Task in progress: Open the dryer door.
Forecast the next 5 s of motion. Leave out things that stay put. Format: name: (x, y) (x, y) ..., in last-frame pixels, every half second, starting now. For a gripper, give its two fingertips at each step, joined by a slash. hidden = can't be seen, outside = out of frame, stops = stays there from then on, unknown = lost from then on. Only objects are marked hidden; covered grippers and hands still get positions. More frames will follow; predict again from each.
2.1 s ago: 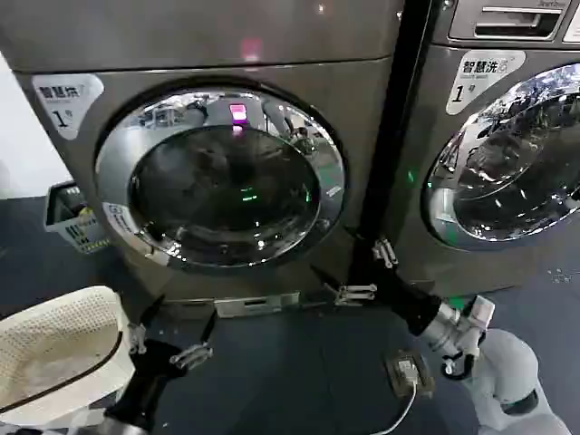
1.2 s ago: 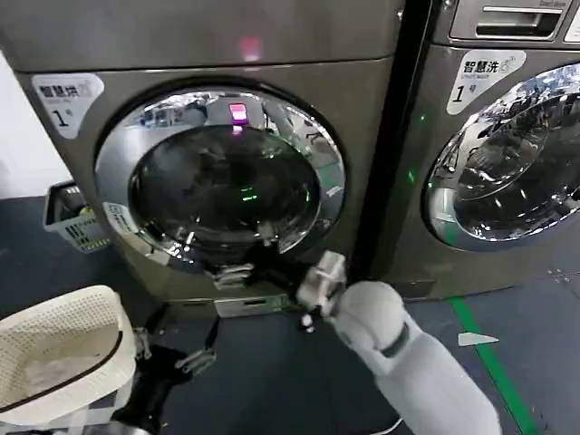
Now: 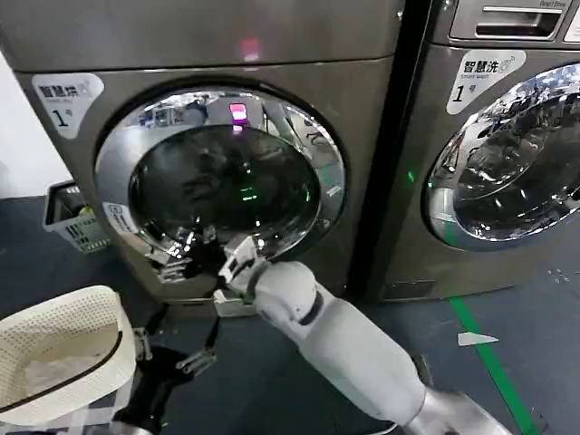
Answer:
round chrome-rimmed glass dryer door: (220, 179) (220, 179) (220, 179) (220, 179) (220, 179) (220, 179) (220, 179) (218, 183) (208, 188) (195, 195) (185, 201)
left gripper: (169, 303)/(219, 316) (171, 304)/(222, 317) (173, 304)/(224, 318) (173, 304)/(223, 317) (172, 304)/(223, 316) (171, 304)/(222, 316) (171, 304)/(222, 316) (166, 304)/(217, 317) (128, 308)/(180, 320) (70, 314)/(124, 322) (21, 316)/(76, 321)
right gripper: (143, 256)/(179, 224) (130, 258)/(159, 226) (121, 254)/(150, 224) (125, 253)/(150, 223) (126, 253)/(150, 222) (121, 254)/(147, 221) (119, 254)/(146, 221) (106, 265)/(136, 229) (86, 282)/(121, 241) (65, 298)/(106, 254) (51, 314)/(95, 266)

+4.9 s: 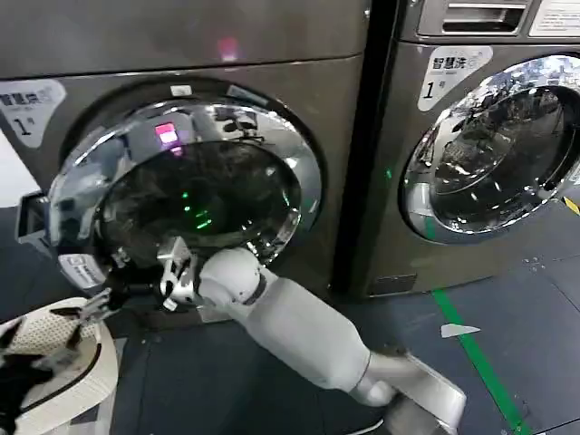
round chrome-rimmed glass dryer door: (185, 199) (185, 207) (186, 214) (183, 229) (193, 237) (203, 246) (217, 259) (229, 266) (230, 266) (230, 266) (245, 277)
left gripper: (24, 318)/(80, 324) (12, 307)/(60, 308) (0, 295)/(41, 291) (0, 281)/(49, 277) (14, 270)/(70, 270) (3, 263)/(63, 264) (34, 254)/(93, 259) (87, 245)/(140, 256) (134, 245)/(176, 263) (161, 246)/(200, 269) (191, 249)/(231, 279)
right gripper: (49, 311)/(94, 265) (58, 328)/(100, 274) (66, 345)/(105, 283) (80, 378)/(111, 305) (106, 391)/(128, 313) (115, 408)/(139, 315) (150, 433)/(156, 324) (187, 422)/(190, 330) (242, 397)/(237, 317) (317, 349)/(319, 280) (418, 266)/(452, 234)

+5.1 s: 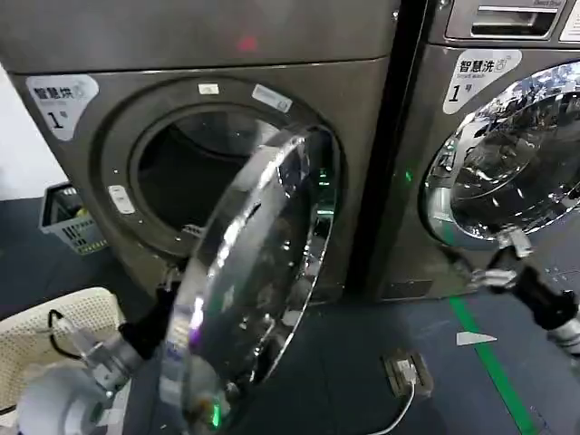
round chrome-rimmed glass dryer door: (249, 279) (309, 282) (369, 286) (420, 284) (438, 261) (455, 238) (460, 220) (456, 208) (455, 205) (458, 214) (459, 216)
left gripper: (198, 249)/(237, 281) (246, 260)/(282, 297) (295, 271)/(327, 313) (339, 278)/(369, 324) (367, 270)/(396, 315) (395, 262)/(424, 306) (413, 251)/(443, 294) (424, 240)/(456, 279) (429, 227)/(465, 266) (407, 214)/(448, 255) (342, 229)/(378, 273)

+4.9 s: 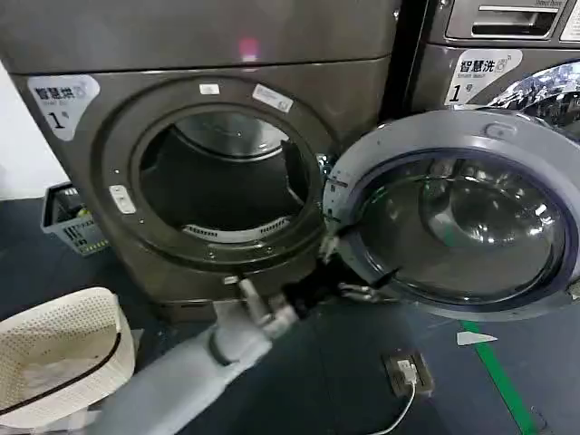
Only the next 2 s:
left gripper: (362, 223)/(401, 267) (258, 255)/(284, 296) (169, 278)/(183, 318) (101, 288)/(105, 331) (47, 295)/(43, 341)

